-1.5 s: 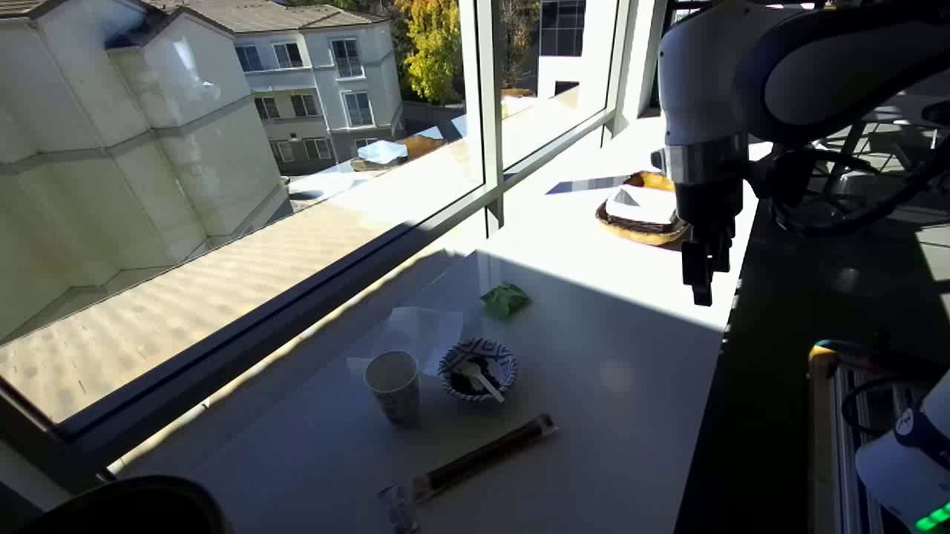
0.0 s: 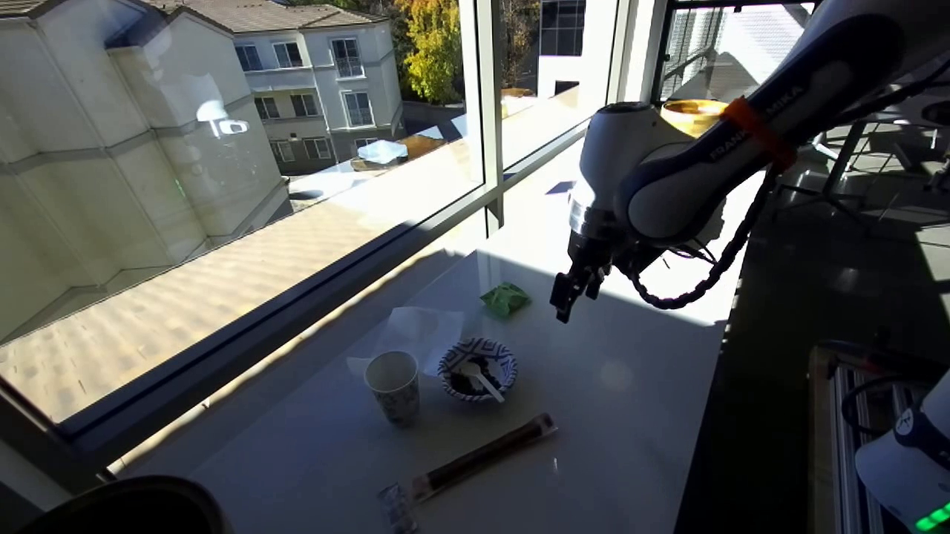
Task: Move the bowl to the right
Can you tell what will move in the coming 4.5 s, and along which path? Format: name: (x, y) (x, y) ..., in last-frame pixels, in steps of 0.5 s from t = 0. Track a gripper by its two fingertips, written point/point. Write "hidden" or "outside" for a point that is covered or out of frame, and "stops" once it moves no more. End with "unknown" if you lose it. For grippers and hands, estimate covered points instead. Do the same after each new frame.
patterned paper bowl with contents: (478, 372) (478, 372) (478, 372) (481, 371) (496, 366) (529, 353) (570, 334) (597, 316) stops
gripper: (590, 298)/(564, 320) (542, 315)/(515, 336) (524, 334)/(495, 354) (530, 341)/(500, 362) (541, 337)/(512, 358) (579, 332)/(550, 353) (618, 305)/(591, 328) (638, 275)/(615, 301) (629, 274)/(601, 296) (643, 267)/(605, 283)

